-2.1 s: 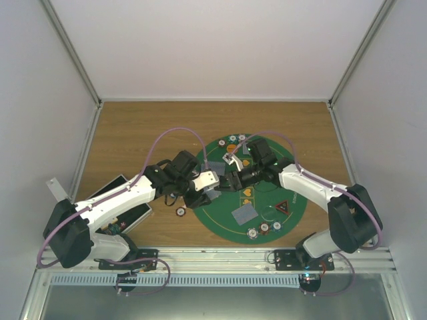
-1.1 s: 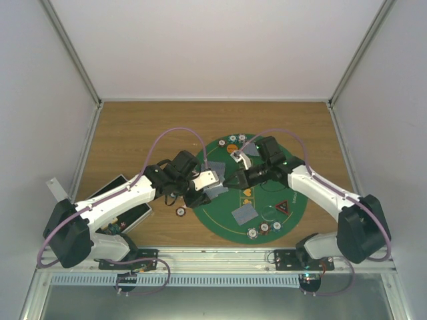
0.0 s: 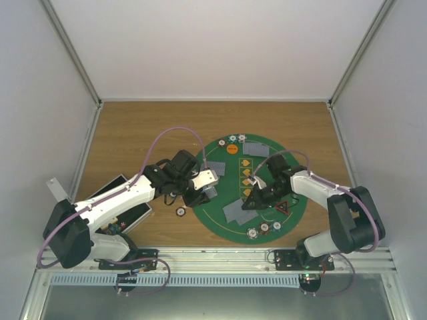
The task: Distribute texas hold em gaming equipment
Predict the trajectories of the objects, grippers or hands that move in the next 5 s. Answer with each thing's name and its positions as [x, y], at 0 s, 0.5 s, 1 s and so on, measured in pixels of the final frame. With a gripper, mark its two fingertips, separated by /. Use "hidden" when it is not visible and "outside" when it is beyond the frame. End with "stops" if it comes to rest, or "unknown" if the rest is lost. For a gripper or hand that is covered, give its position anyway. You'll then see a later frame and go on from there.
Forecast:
blue-backed playing card: [234, 211] [237, 216] [240, 220] stops
red court playing card: [207, 193] [207, 193] [207, 193] [207, 193] [207, 193] [207, 193] [207, 193] [207, 193] [211, 193] [214, 191] [243, 174]
robot's right gripper: [243, 208]/[243, 208] [246, 214]/[246, 214] [249, 217]/[250, 218] [248, 214]/[256, 215] [226, 181]/[237, 181] [208, 190]/[218, 188] [205, 191]/[216, 189] [210, 190]/[221, 189] [213, 189]/[217, 189] [217, 187]/[217, 187] [248, 172]/[248, 172]

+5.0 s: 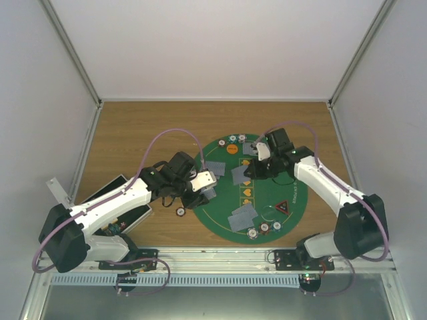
red court playing card: [242, 174] [273, 168] [260, 165] [252, 164] stops
robot's right gripper: [245, 174]/[245, 174] [273, 164]/[273, 164] [255, 164]/[255, 164] [244, 163]/[245, 163] [233, 165]/[243, 164] [225, 165]/[239, 165] [208, 182]/[218, 180] [204, 190]/[214, 187] [204, 194]/[214, 191] [207, 192]/[218, 189] [209, 191]/[219, 188]

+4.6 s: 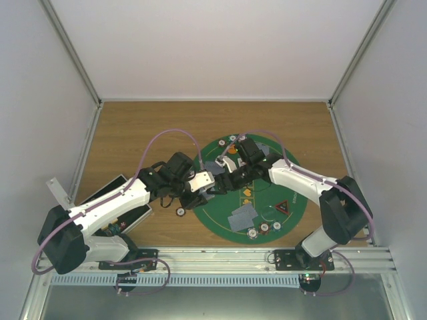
red number playing card: [206, 193] [207, 193] [219, 187] [238, 178] [251, 174] [260, 173] [267, 172] [261, 171] [254, 170] [253, 170] hidden
robot's right gripper: [208, 192]/[219, 189] [211, 190]/[218, 187] [213, 189]/[213, 189] [231, 179]/[231, 179] [274, 167]/[274, 167] [277, 168]/[277, 168] [259, 173]/[259, 173] [252, 171]/[252, 171] [243, 172]/[248, 171] [228, 167]/[241, 165] [211, 181]/[221, 179]

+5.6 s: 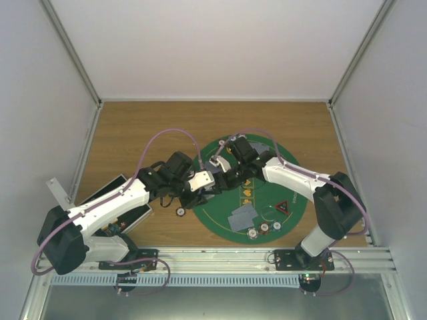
red number playing card: [205, 193] [206, 192] [209, 191] [233, 179] [270, 164] [279, 167] [267, 173] [261, 174] [255, 174] [252, 173] [250, 173]
robot's right gripper: [203, 192]/[213, 189] [209, 188]/[220, 185] [214, 187]/[215, 186] [224, 180]/[224, 180] [273, 164]/[273, 164] [284, 169]/[284, 169] [262, 174]/[262, 174] [251, 175]/[251, 175] [248, 176]/[248, 176] [241, 177]/[246, 177] [230, 169]/[243, 168]

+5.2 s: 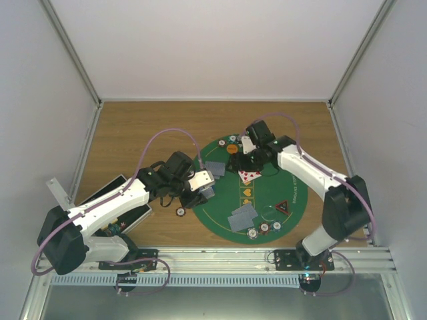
robot's right gripper: [226, 169]/[240, 169] [215, 177]/[229, 176] [245, 189]/[266, 191] [271, 196]/[293, 210] [276, 204]/[297, 218] [278, 203]/[298, 217] [281, 203]/[299, 219] [286, 206]/[300, 221] [284, 197]/[304, 213] [280, 204]/[303, 216] [279, 206]/[293, 214]

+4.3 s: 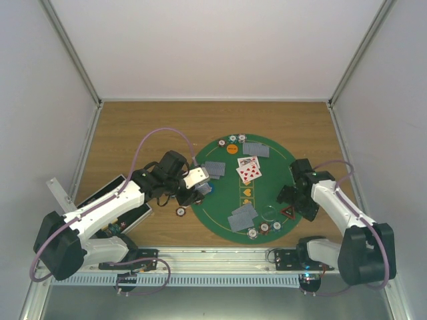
robot's right gripper: [281, 203]/[304, 216] [281, 207]/[299, 215] [272, 207]/[285, 217] [270, 205]/[284, 216] [271, 194]/[284, 206] [282, 190]/[302, 205] [281, 203]/[300, 217] [283, 205]/[299, 217] [283, 205]/[299, 216] [283, 203]/[299, 214] [284, 202]/[298, 212]

